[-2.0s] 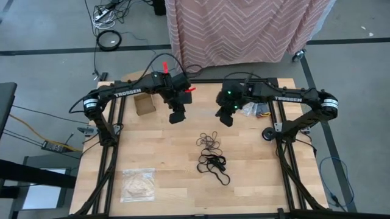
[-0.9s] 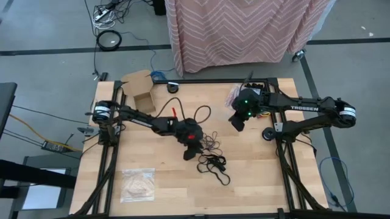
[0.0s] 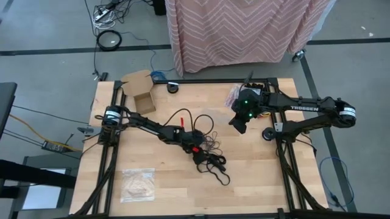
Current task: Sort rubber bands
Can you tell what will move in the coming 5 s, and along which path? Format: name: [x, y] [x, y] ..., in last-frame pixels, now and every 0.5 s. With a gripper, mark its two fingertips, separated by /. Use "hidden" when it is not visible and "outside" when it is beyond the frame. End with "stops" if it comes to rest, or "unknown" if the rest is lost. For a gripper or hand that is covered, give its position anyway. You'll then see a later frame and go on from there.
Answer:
thick black rubber band: [216, 161] [215, 146] [211, 123] [205, 118] [202, 122] [207, 111] [213, 97] [219, 98] [217, 94] [214, 90] [214, 92]
thick black rubber band: [217, 162] [213, 151] [206, 131] [200, 122] [199, 124] stops
clear plastic bag: [218, 118] [218, 118] [216, 116] [214, 112] [213, 110] [212, 109] [211, 108] stops
robot's left gripper: [203, 152]/[204, 155] [211, 145]/[211, 145] [210, 121]/[210, 121] [206, 115]/[206, 115] [205, 115]/[205, 117] [209, 105]/[209, 106] [218, 88]/[218, 88] [222, 86]/[222, 86] [220, 80]/[220, 80] [214, 78]/[214, 78] [216, 83]/[216, 84]
robot's right gripper: [230, 123]/[230, 123] [230, 124]/[230, 124] [226, 122]/[226, 122] [226, 118]/[226, 118] [225, 117]/[225, 117] [223, 117]/[223, 117] [220, 113]/[220, 113] stops

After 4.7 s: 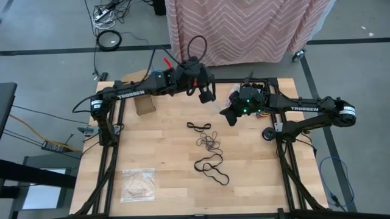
thick black rubber band: [213, 89] [216, 95] [209, 95] [208, 98] [209, 100] [212, 103] [216, 104] [218, 104] [216, 107] stops
thick black rubber band: [199, 127] [199, 127] [199, 127] [199, 127] [199, 127] [199, 127] [199, 127] [199, 127] [199, 127] [198, 126] [206, 113]
clear plastic bag: [211, 108] [210, 105] [209, 103] [209, 102] [210, 101] [214, 102] [217, 102] [219, 101] [217, 104] stops
robot's left gripper: [213, 76]/[213, 76] [213, 88]/[213, 89] [207, 89]/[207, 89] [209, 93]/[209, 93] [210, 95]/[212, 101] [209, 87]/[211, 95] [200, 103]/[200, 108] [186, 127]/[185, 131] [191, 124]/[191, 128] [186, 129]/[186, 129] [199, 110]/[199, 111]
robot's right gripper: [221, 112]/[221, 112] [219, 110]/[219, 110] [220, 110]/[220, 110] [218, 103]/[218, 103] [217, 105]/[217, 105] [217, 104]/[217, 104] [228, 108]/[228, 108] stops

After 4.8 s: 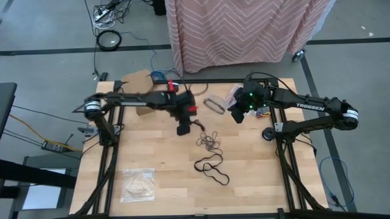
thick black rubber band: [214, 106] [212, 106] [211, 106] [212, 107] [212, 108] [212, 101] [212, 93] [211, 89] [210, 89] stops
thick black rubber band: [197, 125] [221, 96] [212, 90] [214, 92] [214, 96] [215, 84] [216, 69] [219, 65] [220, 67] [220, 68] [218, 69]
clear plastic bag: [216, 103] [214, 103] [213, 103] [213, 104] [213, 105] [214, 98] [214, 89] [213, 86] stops
robot's left gripper: [191, 124]/[191, 124] [210, 96]/[210, 96] [214, 93]/[214, 93] [216, 96]/[216, 96] [215, 96]/[215, 96] [210, 97]/[210, 97] [221, 72]/[221, 72] [225, 65]/[225, 65] [226, 67]/[226, 67] [226, 67]/[226, 67] [222, 70]/[222, 70]
robot's right gripper: [229, 109]/[229, 109] [227, 108]/[227, 108] [226, 109]/[226, 109] [226, 109]/[226, 109] [225, 109]/[225, 109] [225, 109]/[225, 109] [223, 98]/[223, 98] [222, 91]/[222, 91] [219, 92]/[219, 92] stops

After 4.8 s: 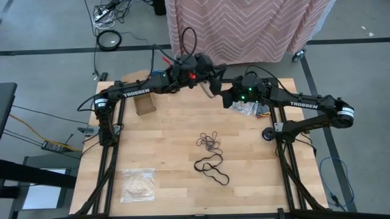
thick black rubber band: [208, 90] [208, 91] [209, 91] [211, 93] [214, 96] [217, 100] [220, 98] [224, 88] [224, 89] [223, 92] [223, 95]
thick black rubber band: [219, 68] [215, 70] [212, 74] [214, 86] [215, 92] [217, 97] [220, 97] [225, 88] [225, 89] [224, 91] [223, 94]
clear plastic bag: [210, 86] [210, 87] [211, 87] [213, 88] [215, 93] [218, 97] [221, 95] [224, 83] [224, 84] [224, 87] [224, 91]
thin black rubber band: [213, 137] [213, 137] [213, 137] [213, 137] [211, 134] [210, 131] stops
robot's left gripper: [226, 68]/[226, 68] [217, 64]/[217, 64] [218, 72]/[218, 72] [216, 76]/[218, 80] [209, 79]/[212, 84] [193, 117]/[193, 123] [198, 150]/[197, 156] [197, 161]/[198, 166] [197, 143]/[197, 143] [197, 150]/[198, 152] [196, 156]/[198, 162]
robot's right gripper: [219, 92]/[219, 92] [219, 93]/[219, 93] [219, 92]/[219, 92] [219, 93]/[219, 93] [220, 94]/[220, 94] [236, 119]/[236, 119] [230, 93]/[230, 93] [233, 85]/[233, 85] [230, 91]/[230, 91] [231, 95]/[231, 95] [232, 95]/[232, 95]

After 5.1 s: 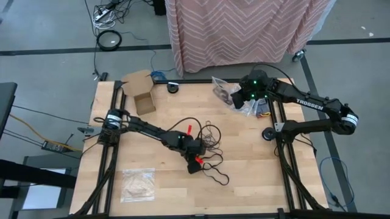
thick black rubber band: [222, 96] [220, 100] [215, 110] [216, 108] stops
thick black rubber band: [222, 95] [220, 99] [214, 109] [215, 107] stops
thick black rubber band: [208, 162] [204, 160] [204, 160] [204, 160] [204, 160] [204, 160] [202, 160] [201, 159] [201, 159] [201, 159] [204, 151]
clear plastic bag: [224, 91] [220, 97] [216, 107] [217, 105] stops
robot's left gripper: [196, 156]/[197, 161] [189, 138]/[189, 138] [201, 105]/[201, 105] [192, 145]/[192, 146] [194, 154]/[195, 161] [192, 155]/[192, 160] [190, 147]/[190, 147] [191, 148]/[191, 149] [192, 161]/[189, 165] [189, 163]/[187, 166] [186, 160]/[186, 160]
robot's right gripper: [232, 95]/[232, 95] [231, 100]/[231, 100] [228, 110]/[228, 110] [229, 107]/[229, 107] stops

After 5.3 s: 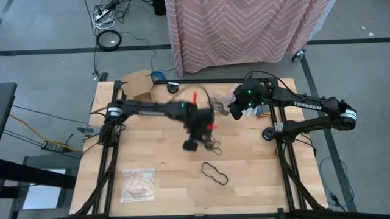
thick black rubber band: [218, 106] [216, 103] [216, 99] [222, 91] [224, 88] [224, 87] [225, 86] [225, 84] [224, 83] [224, 83] [221, 87]
thick black rubber band: [217, 105] [216, 102] [216, 98] [222, 90] [225, 86] [225, 85] [225, 84] [225, 83] [225, 82] [224, 82] [222, 86]
thick black rubber band: [207, 142] [216, 91] [224, 50] [229, 52] [230, 55] [231, 59] [230, 63] [228, 66] [225, 69] [222, 72] [217, 74]
clear plastic bag: [218, 103] [217, 100] [217, 95] [220, 85] [222, 81] [223, 81] [224, 81] [224, 79] [224, 78] [223, 77] [219, 81]
robot's left gripper: [200, 141]/[200, 141] [226, 99]/[226, 99] [233, 50]/[233, 50] [235, 49]/[235, 49] [236, 51]/[236, 51] [236, 57]/[236, 57] [236, 58]/[236, 58] [231, 57]/[233, 57] [230, 62]/[231, 63] [221, 67]/[223, 71] [201, 86]/[202, 94]
robot's right gripper: [229, 106]/[229, 106] [228, 106]/[228, 106] [226, 97]/[226, 97] [229, 86]/[229, 86] [230, 85]/[230, 85] [230, 85]/[230, 85] [230, 82]/[231, 82] [229, 78]/[229, 78] [228, 76]/[228, 76] [227, 78]/[227, 78] [224, 90]/[224, 90]

